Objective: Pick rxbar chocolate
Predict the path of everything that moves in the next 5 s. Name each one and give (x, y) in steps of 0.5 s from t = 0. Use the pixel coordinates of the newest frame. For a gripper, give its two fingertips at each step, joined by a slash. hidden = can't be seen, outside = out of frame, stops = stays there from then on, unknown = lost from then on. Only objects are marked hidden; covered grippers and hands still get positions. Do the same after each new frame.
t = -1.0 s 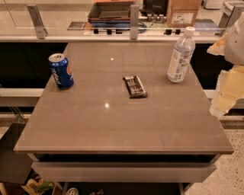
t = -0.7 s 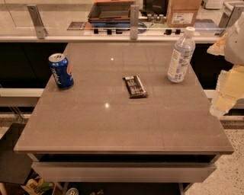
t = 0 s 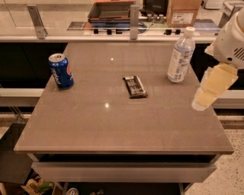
robot gripper: (197, 107)/(206, 51) (179, 101)/(199, 54) (161, 96)/(193, 58) (157, 101)/(192, 70) (155, 101)/(191, 72) (151, 103)/(187, 76) (141, 109)/(177, 86) (135, 109)/(170, 86) (132, 109)/(164, 85) (130, 107)/(160, 82) (128, 105)/(156, 80)

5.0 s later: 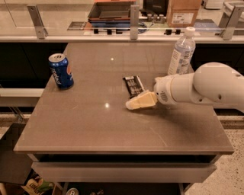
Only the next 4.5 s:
dark RXBAR chocolate bar: (135, 87) (135, 87) (135, 87) (135, 87) (135, 87) (133, 87) (132, 88) (130, 78) (128, 74) (130, 73)
robot gripper: (128, 105)/(156, 80) (125, 102)/(154, 75) (124, 101)/(150, 75) (124, 101)/(146, 77) (124, 98)/(143, 79) (126, 94)/(138, 82) (127, 93)/(135, 84) (125, 82)/(133, 74) (123, 77)/(132, 70) (124, 75)/(133, 70)

